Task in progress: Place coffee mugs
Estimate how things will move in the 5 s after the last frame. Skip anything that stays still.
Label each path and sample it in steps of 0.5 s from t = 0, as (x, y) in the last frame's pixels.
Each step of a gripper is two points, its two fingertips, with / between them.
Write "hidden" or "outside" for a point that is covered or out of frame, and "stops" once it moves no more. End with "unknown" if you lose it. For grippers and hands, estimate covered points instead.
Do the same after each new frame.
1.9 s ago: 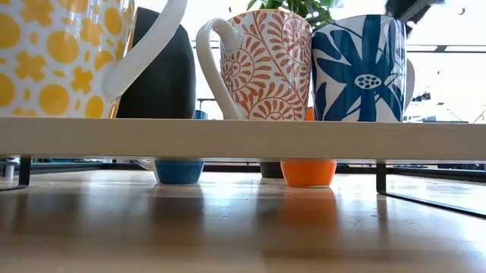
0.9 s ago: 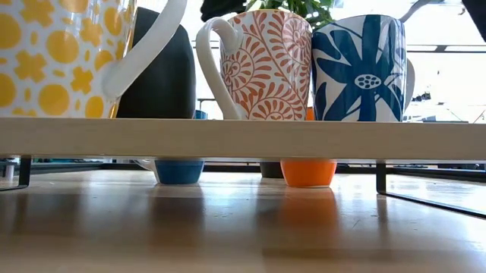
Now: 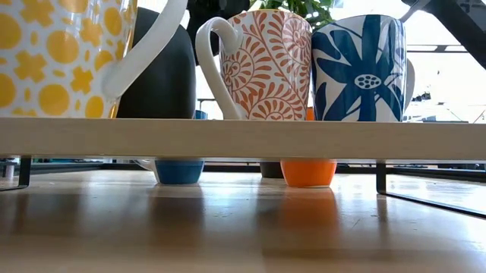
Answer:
blue and white color-block mug: (178, 147) (178, 147) (178, 147) (179, 147) (179, 147) (172, 136) (186, 2) hidden hidden (345, 6) (399, 23)
black robot gripper: (190, 64)/(214, 67) (171, 86)/(197, 88) (166, 111)/(191, 113) (171, 125)/(190, 126) (177, 130)/(188, 130) (170, 119)/(181, 119) outside outside outside outside outside

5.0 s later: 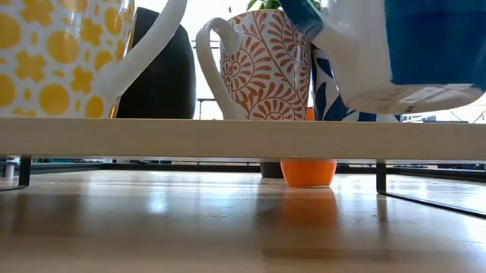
blue and white color-block mug: (399, 23) (440, 23) (440, 23) (442, 23) (444, 26) (445, 30) stops
black robot gripper: outside outside outside outside outside outside outside outside (266, 49)/(308, 49) (260, 74)/(303, 74) (254, 105)/(298, 105)

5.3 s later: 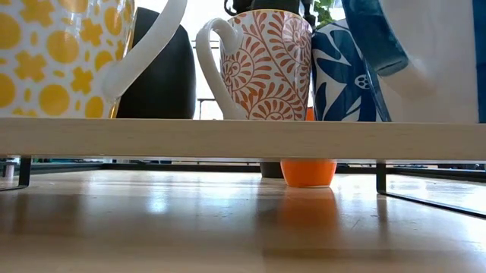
black robot gripper: (254, 115)/(298, 115) (255, 111)/(298, 111) (254, 105)/(297, 105) (254, 104)/(296, 104) (254, 104)/(295, 104) (254, 105)/(295, 105) (254, 105)/(295, 105) (255, 107)/(295, 107) (258, 113)/(298, 113) (263, 118)/(302, 118) (270, 123)/(294, 123)

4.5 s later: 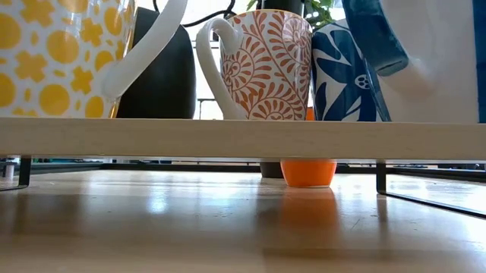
orange mug: (308, 146) (308, 146) (308, 146) (298, 145) (259, 97) (224, 29) hidden hidden hidden hidden hidden
black robot gripper: (263, 118)/(302, 118) (270, 123)/(294, 123) (276, 126)/(286, 126) (267, 125)/(275, 125) (231, 75)/(239, 75) outside outside outside outside outside outside

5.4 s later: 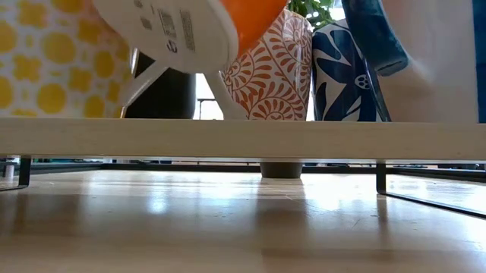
orange mug: (194, 0) (224, 9) (248, 17) (254, 23) (254, 30) (250, 32) (247, 36) (245, 40) stops

